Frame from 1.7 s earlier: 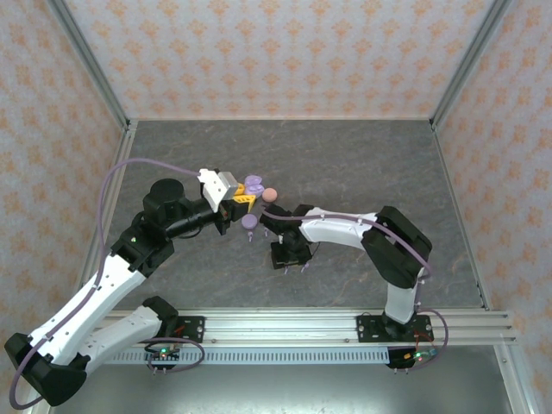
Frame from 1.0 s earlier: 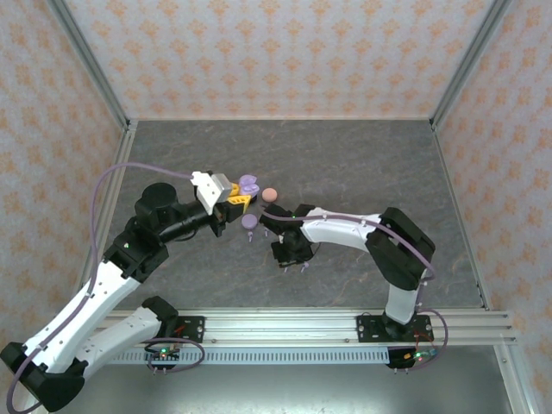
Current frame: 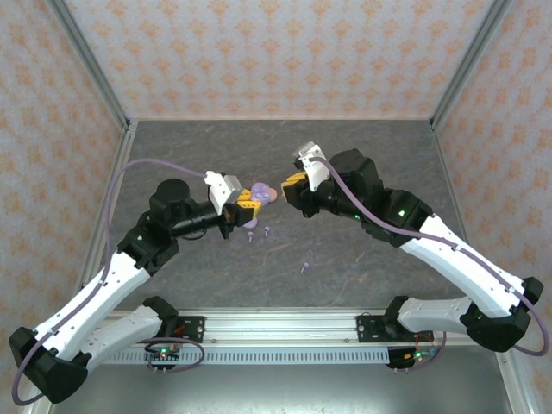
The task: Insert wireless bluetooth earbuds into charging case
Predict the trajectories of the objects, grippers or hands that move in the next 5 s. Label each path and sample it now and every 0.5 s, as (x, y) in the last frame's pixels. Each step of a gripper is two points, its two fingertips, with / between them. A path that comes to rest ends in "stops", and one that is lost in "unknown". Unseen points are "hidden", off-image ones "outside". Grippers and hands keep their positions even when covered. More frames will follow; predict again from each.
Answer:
robot's right gripper: (282, 188)/(286, 184) (267, 191)/(270, 186) (263, 193)/(265, 187) (263, 196)/(266, 190) (261, 199)/(266, 189) (266, 186)/(278, 168) (298, 204)/(316, 196) (305, 251)/(320, 250) (299, 264)/(312, 262) (301, 267)/(308, 266) (299, 258)/(304, 257)

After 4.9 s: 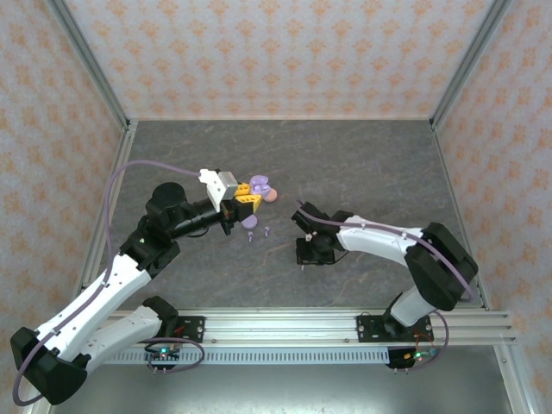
purple charging case: (260, 186) (263, 185) (265, 185) (266, 185) (266, 185) (266, 186) (266, 186) (267, 187) (268, 187) (270, 188) (275, 187)
robot's left gripper: (256, 191)/(259, 195) (260, 191)/(262, 194) (263, 189)/(265, 193) (263, 189)/(266, 193) (264, 189)/(266, 193) (264, 189)/(266, 193) (264, 189)/(266, 193) (264, 189)/(266, 193) (265, 189)/(267, 193) (268, 193)/(270, 197) (269, 193)/(271, 197)
robot's right gripper: (301, 263)/(306, 262) (296, 212)/(301, 211) (292, 187)/(297, 185) (275, 181)/(280, 179) (269, 180)/(274, 177) (270, 181)/(275, 178) (267, 184)/(272, 181) (265, 185)/(274, 180) (280, 181)/(303, 165) (263, 200)/(274, 184) (266, 199)/(274, 183)

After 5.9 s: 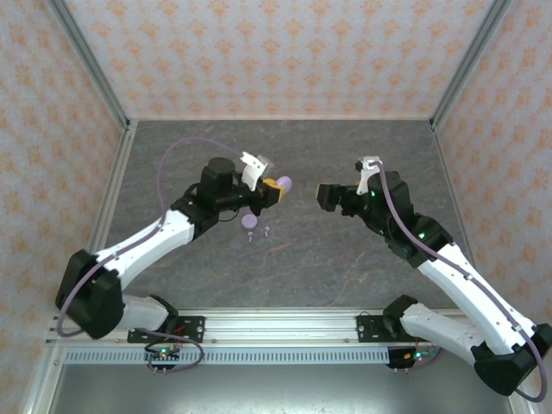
purple charging case: (283, 185) (290, 183) (291, 193) (288, 194) hidden (285, 194) (285, 194) hidden hidden hidden hidden
robot's left gripper: (281, 185)/(283, 187) (291, 182)/(294, 183) (293, 193)/(296, 194) (290, 193)/(296, 194) (285, 183)/(294, 185) (248, 162)/(263, 165) (191, 180)/(209, 175) (175, 190)/(193, 182) stops
robot's right gripper: (321, 191)/(352, 182) (334, 199)/(367, 199) (337, 203)/(370, 203) (337, 203)/(370, 203) (338, 204)/(371, 204) (322, 205)/(353, 200) (265, 214)/(287, 201) (237, 224)/(256, 208) (245, 227)/(264, 212) (253, 231)/(271, 217) (246, 225)/(266, 211)

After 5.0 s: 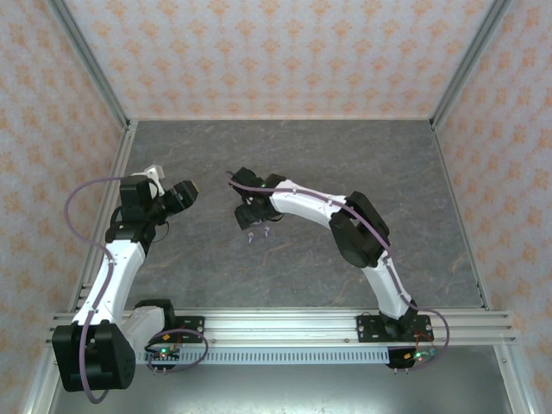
purple charging case: (254, 219) (254, 218) hidden hidden hidden hidden hidden hidden hidden (274, 193) (274, 193)
robot's left gripper: (175, 194)/(193, 186) (175, 194)/(193, 186) (179, 194)/(196, 186) (198, 168)/(212, 168) (242, 171)/(251, 176) (268, 182)/(275, 187) (276, 186)/(281, 190) (278, 191)/(281, 194) (278, 194)/(280, 196) (270, 194)/(272, 198) (271, 196)/(273, 201)
robot's right gripper: (246, 224)/(266, 211) (246, 225)/(262, 214) (253, 220)/(264, 212) (264, 196)/(273, 182) (277, 197)/(282, 181) (276, 198)/(280, 181) (277, 197)/(280, 181) (277, 197)/(280, 181) (280, 207)/(286, 177) (294, 206)/(307, 171) (283, 199)/(297, 171)

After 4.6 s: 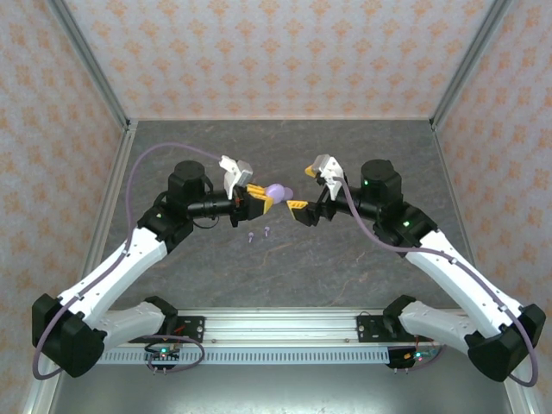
purple charging case: (274, 193) (274, 193) (273, 193) (257, 196) (249, 200) (249, 201) (251, 201) (251, 200) (255, 199) (262, 198) (267, 197)
robot's left gripper: (270, 195)/(273, 200) (271, 196)/(273, 201) (270, 197)/(272, 202) (252, 200)/(254, 205) (241, 206)/(243, 211) (242, 208)/(244, 212) (244, 208)/(246, 212) (245, 207)/(246, 211) (245, 207)/(246, 211) (252, 205)/(253, 209) (265, 201)/(266, 203)
robot's right gripper: (290, 206)/(303, 173) (283, 197)/(298, 170) (283, 187)/(299, 160) (284, 182)/(301, 171) (257, 213)/(269, 211) (245, 231)/(256, 229) (246, 236)/(255, 234) (247, 238)/(253, 236) (251, 237)/(254, 236) (277, 195)/(281, 193) (285, 185)/(288, 183)

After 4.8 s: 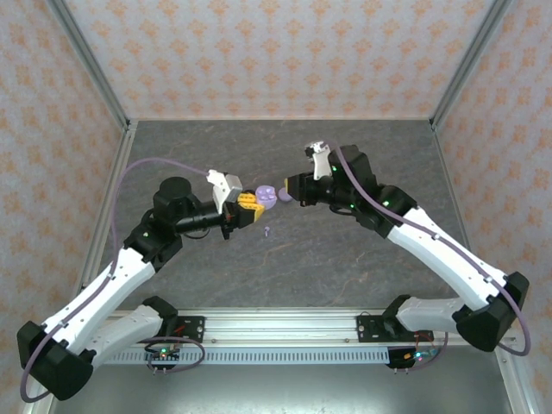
purple charging case: (266, 198) (269, 197) (270, 198) (271, 199) (271, 199) (271, 199) (270, 199) (270, 199) (266, 196) (250, 193) (248, 194)
purple earbud: hidden hidden hidden hidden hidden hidden (270, 200) hidden (263, 197) (247, 195) (247, 197)
robot's left gripper: (261, 203)/(262, 205) (267, 200)/(268, 203) (269, 203)/(270, 205) (269, 203)/(270, 206) (269, 203)/(270, 206) (269, 204)/(270, 206) (269, 204)/(270, 206) (269, 204)/(270, 206) (261, 200)/(262, 202) (244, 200)/(246, 203) (244, 202)/(246, 204)
robot's right gripper: (286, 184)/(289, 182) (275, 189)/(278, 186) (269, 192)/(272, 189) (268, 194)/(271, 190) (269, 194)/(272, 190) (272, 196)/(275, 192) (272, 197)/(275, 193) (267, 199)/(275, 190) (291, 179)/(304, 172) (273, 221)/(286, 218) (261, 226)/(273, 223)

